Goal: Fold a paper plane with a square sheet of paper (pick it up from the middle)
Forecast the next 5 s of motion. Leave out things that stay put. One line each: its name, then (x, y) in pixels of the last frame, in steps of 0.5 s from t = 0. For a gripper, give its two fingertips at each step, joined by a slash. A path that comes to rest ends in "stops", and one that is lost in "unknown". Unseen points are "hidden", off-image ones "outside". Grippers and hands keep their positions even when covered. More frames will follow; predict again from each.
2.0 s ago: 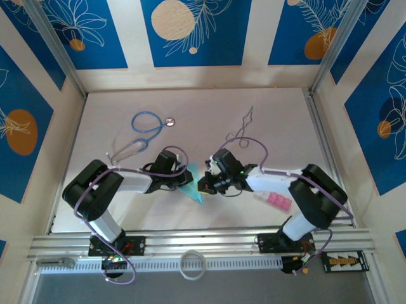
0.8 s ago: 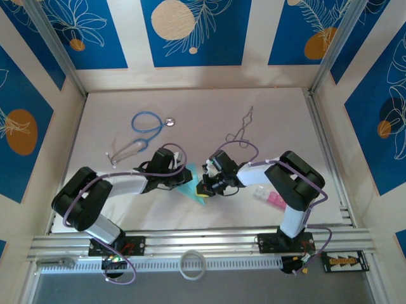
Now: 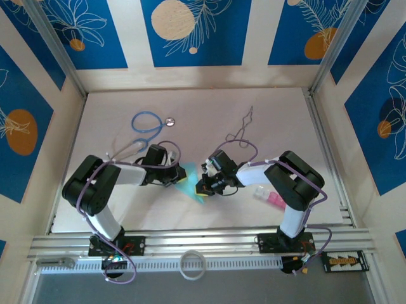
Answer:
robot's left gripper: (186, 176)/(186, 176) (178, 164)/(178, 164) (177, 155)/(177, 155) (191, 174)/(191, 174) (191, 173)/(191, 173) (191, 172)/(191, 172) (191, 172)/(191, 172) (191, 172)/(191, 172) (191, 172)/(191, 172) (191, 168)/(191, 168) (190, 172)/(190, 172)
robot's right gripper: (197, 193)/(198, 193) (197, 193)/(198, 193) (198, 192)/(199, 192) (200, 192)/(200, 192) (196, 187)/(197, 187) (192, 185)/(193, 185) (202, 199)/(202, 199) (208, 198)/(209, 198) (198, 187)/(199, 187) (199, 190)/(200, 190) (200, 190)/(200, 191)

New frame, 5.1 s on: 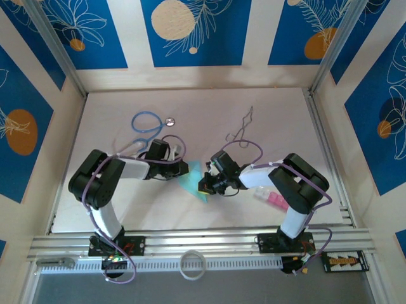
light blue folded paper: (192, 179) (192, 179) (192, 179) (193, 181) (193, 181) (193, 181) (193, 181) (193, 181) (193, 180) (193, 180) (201, 174)
robot's left gripper: (189, 171)/(189, 171) (181, 163)/(181, 163) (175, 155)/(175, 155) (190, 163)/(190, 163) (187, 169)/(187, 169) (186, 169)/(186, 169) (186, 169)/(186, 169) (186, 169)/(186, 169) (186, 169)/(186, 169) (186, 168)/(186, 168) (182, 154)/(187, 153)
robot's right gripper: (199, 190)/(200, 191) (199, 190)/(200, 191) (200, 191)/(200, 191) (202, 192)/(202, 192) (210, 194)/(215, 196) (211, 202)/(216, 204) (209, 202)/(213, 204) (207, 199)/(210, 201) (205, 193)/(208, 195) (207, 192)/(207, 193) (212, 188)/(213, 189)

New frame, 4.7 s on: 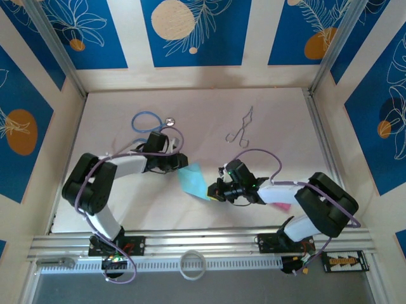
light blue folded paper: (193, 181) (206, 169) (218, 154) (217, 150) (194, 175) (195, 177) (195, 177) (195, 177) (194, 178) (192, 181) (192, 185)
robot's left gripper: (185, 165)/(188, 164) (181, 154)/(186, 153) (177, 154)/(182, 152) (162, 156)/(169, 154) (133, 159)/(144, 154) (143, 159)/(152, 156) (153, 164)/(160, 160) (161, 161)/(166, 158) (165, 164)/(169, 160) (175, 168)/(178, 165) (186, 171)/(188, 169)
robot's right gripper: (207, 193)/(208, 194) (216, 179)/(217, 180) (226, 169)/(227, 169) (229, 161)/(230, 161) (200, 189)/(202, 187) (202, 181)/(208, 181) (203, 180)/(206, 181) (196, 180)/(198, 180) (192, 187)/(193, 188) (188, 190)/(189, 191) (199, 179)/(201, 180)

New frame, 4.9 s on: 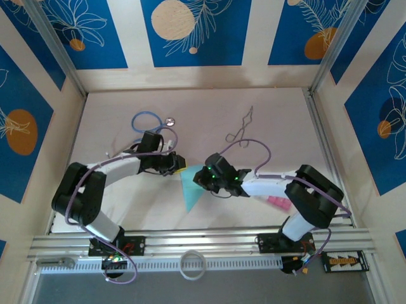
light blue folded paper: (192, 185) (193, 185) (193, 186) (193, 186) (193, 186) (194, 186) (197, 182) (202, 178) stops
robot's left gripper: (185, 169)/(187, 167) (184, 177)/(186, 177) (185, 179)/(186, 179) (185, 179)/(186, 179) (186, 179)/(186, 179) (186, 179)/(186, 179) (183, 173)/(187, 172) (191, 181)/(197, 184) (194, 189)/(201, 195) (193, 188)/(198, 192) (194, 188)/(196, 191)
robot's right gripper: (195, 179)/(197, 180) (203, 184)/(206, 186) (205, 184)/(211, 187) (201, 178)/(206, 180) (199, 176)/(203, 178) (199, 177)/(201, 178) (205, 174)/(205, 175) (211, 173)/(211, 173) stops

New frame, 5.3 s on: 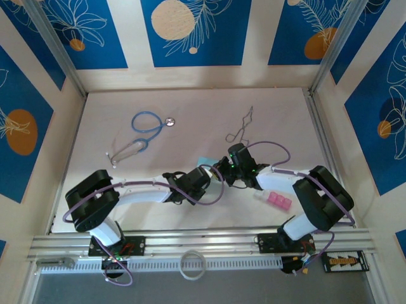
robot's left gripper: (195, 189)/(195, 189) (195, 189)/(195, 189) (198, 190)/(198, 190) stops
robot's right gripper: (211, 171)/(212, 171) (223, 169)/(228, 175) (230, 177)/(236, 182) (223, 182)/(225, 184) (208, 179)/(209, 179) (209, 176)/(209, 176) (209, 176)/(210, 177) (211, 177)/(211, 177) (211, 175)/(211, 175) (208, 177)/(208, 177) (208, 178)/(209, 178)

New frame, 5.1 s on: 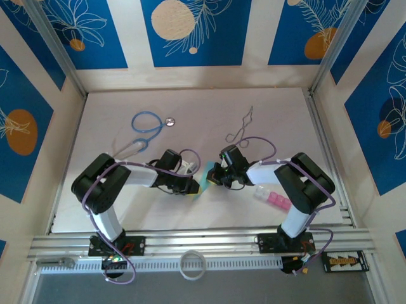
robot's left gripper: (199, 192)/(200, 192) (195, 197)/(195, 197) (192, 200)/(193, 200) (189, 201)/(191, 201) (194, 186)/(195, 186) (207, 186)/(207, 186) (203, 190)/(203, 190) (195, 196)/(195, 196) (185, 202)/(185, 202) (197, 184)/(198, 184) (201, 184)/(201, 184)

